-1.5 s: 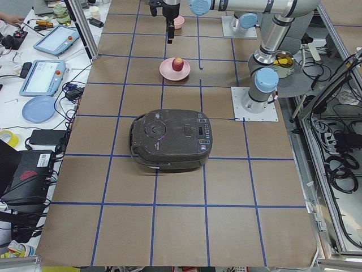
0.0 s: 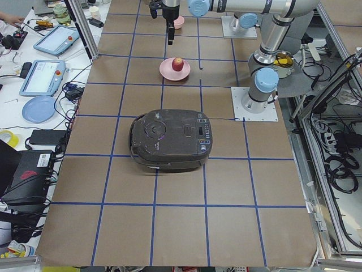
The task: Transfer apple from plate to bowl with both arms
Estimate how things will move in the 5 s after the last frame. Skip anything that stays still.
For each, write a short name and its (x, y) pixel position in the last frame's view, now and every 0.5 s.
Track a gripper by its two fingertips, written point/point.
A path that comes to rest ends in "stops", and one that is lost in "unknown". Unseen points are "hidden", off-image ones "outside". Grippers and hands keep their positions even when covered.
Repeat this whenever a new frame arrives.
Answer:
robot's left gripper: (170, 46)/(169, 36) (169, 46)/(168, 35) (169, 44)/(168, 34) (169, 43)/(168, 32) (171, 49)/(170, 38) (174, 56)/(171, 46) (177, 62)/(174, 53) (176, 67)/(173, 59) (177, 70)/(174, 61) stops
robot's right gripper: outside outside outside outside outside outside (173, 10)/(175, 3) (173, 28)/(174, 20) (176, 30)/(176, 25) stops

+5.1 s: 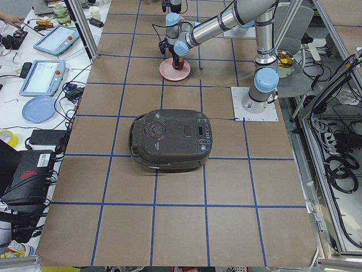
red apple: (178, 64) (176, 64) (175, 63) (174, 60) (175, 53) (175, 47) (177, 39) (178, 32) (178, 36) (178, 39) (178, 39)
robot's left gripper: (177, 70)/(175, 63) (175, 69)/(174, 62) (173, 68)/(173, 61) (171, 68)/(171, 61) (171, 63)/(171, 55) (173, 53)/(171, 45) (177, 43)/(174, 35) (178, 39)/(174, 31) (179, 43)/(175, 35) (179, 45)/(175, 37) (176, 43)/(172, 33)
robot's right gripper: (176, 28)/(176, 28) (176, 35)/(176, 35) (178, 43)/(178, 43) (178, 46)/(178, 46) (172, 40)/(173, 35) (169, 15)/(172, 7) outside outside stops

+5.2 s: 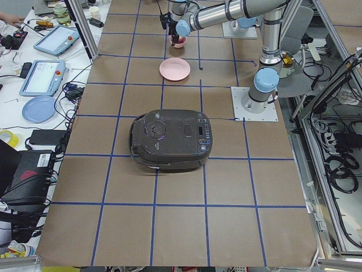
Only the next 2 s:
robot's left gripper: (173, 47)/(170, 37) (169, 56)/(168, 46) (167, 41)/(166, 30) stops

